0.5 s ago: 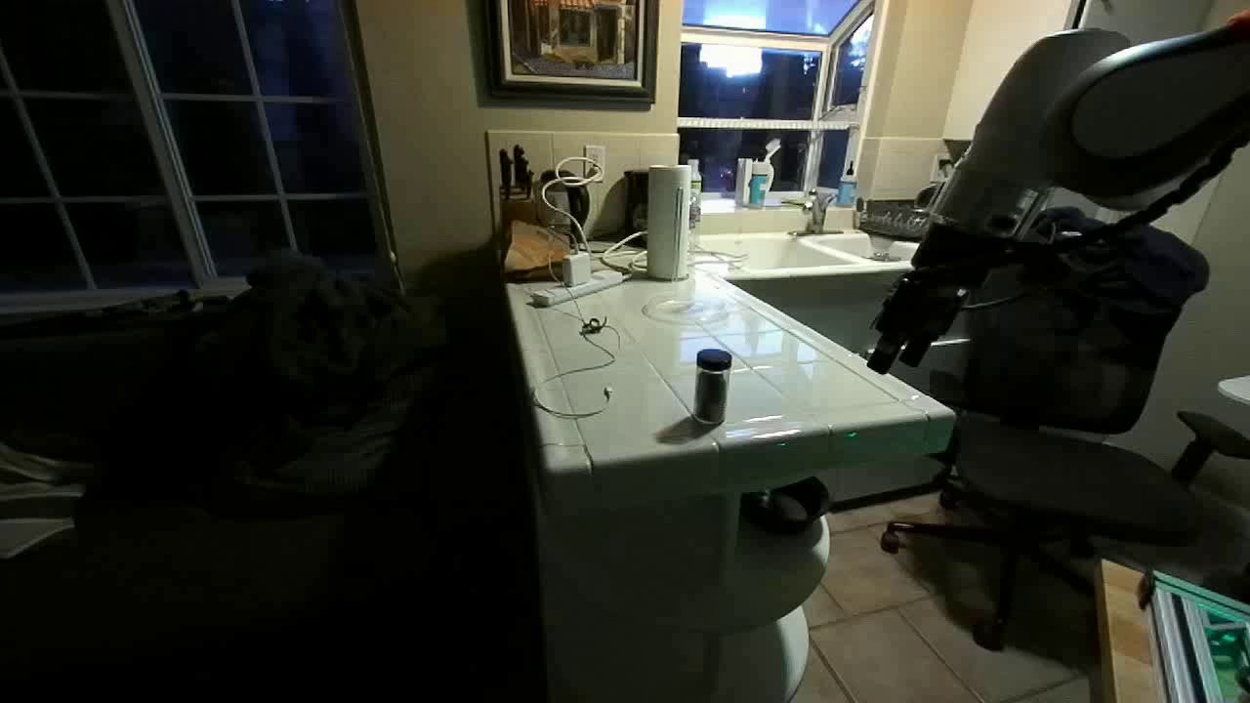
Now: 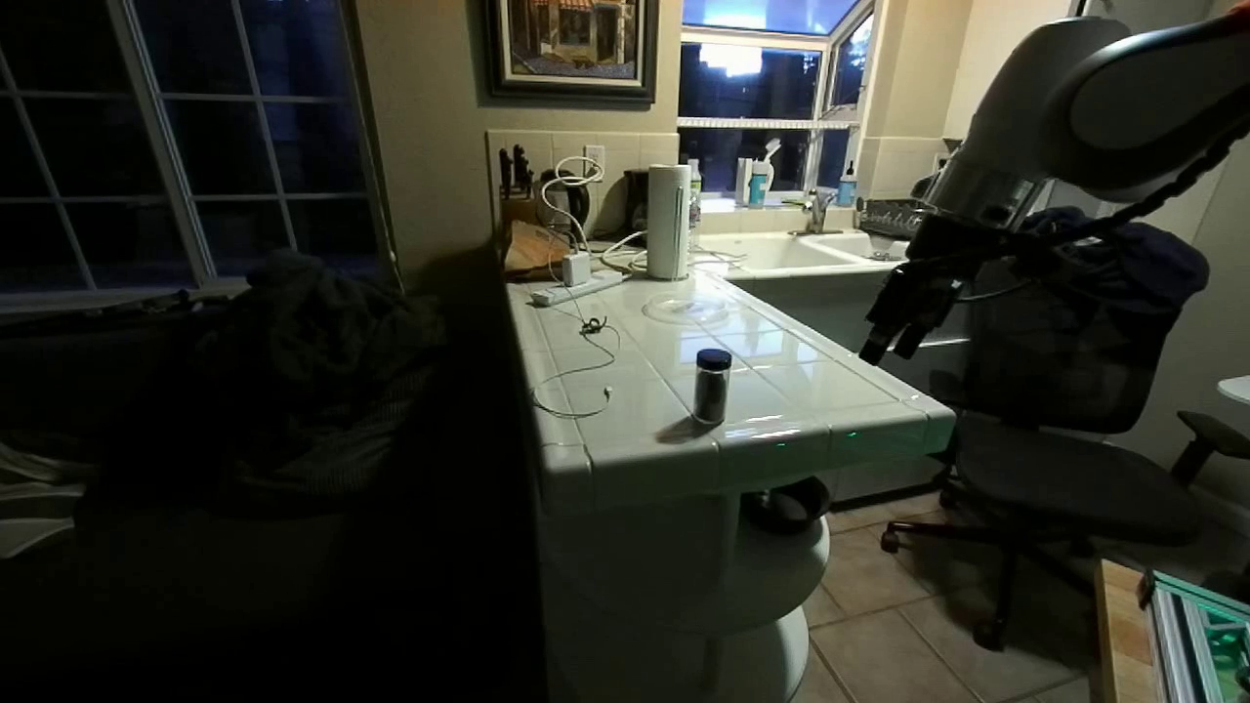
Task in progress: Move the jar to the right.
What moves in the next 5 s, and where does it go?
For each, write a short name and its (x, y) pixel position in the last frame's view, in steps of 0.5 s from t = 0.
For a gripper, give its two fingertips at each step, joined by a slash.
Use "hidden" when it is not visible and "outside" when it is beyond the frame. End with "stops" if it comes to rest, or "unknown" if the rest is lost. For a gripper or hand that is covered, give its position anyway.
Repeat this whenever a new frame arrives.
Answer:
small jar with blue lid: (711, 387) (711, 387) (711, 387) (711, 387) (711, 387) (711, 387) (701, 387) (726, 328) (771, 277) stops
black two-finger robot gripper: (867, 361)/(904, 353) (816, 360)/(861, 353) (765, 359)/(818, 353) (716, 358)/(776, 354) (706, 368)/(760, 364) (695, 379)/(744, 373) (688, 376)/(720, 375) (713, 318)/(742, 319) (758, 269)/(789, 269) stops

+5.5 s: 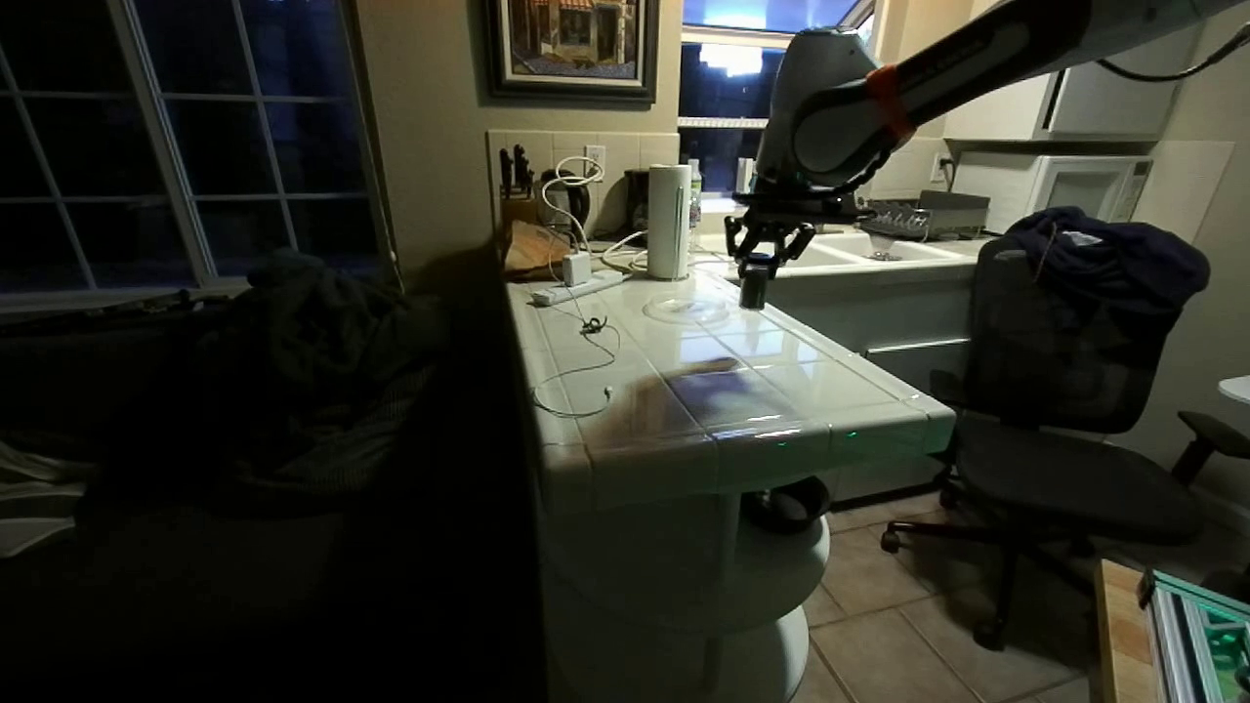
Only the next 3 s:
small jar with blue lid: (756, 281) (752, 292) (748, 301) stops
black two-finger robot gripper: (742, 271)/(771, 275) (738, 282)/(765, 286) (738, 291)/(762, 295) (731, 293)/(762, 297) (717, 285)/(768, 292) (730, 268)/(785, 268) (752, 240)/(810, 238)

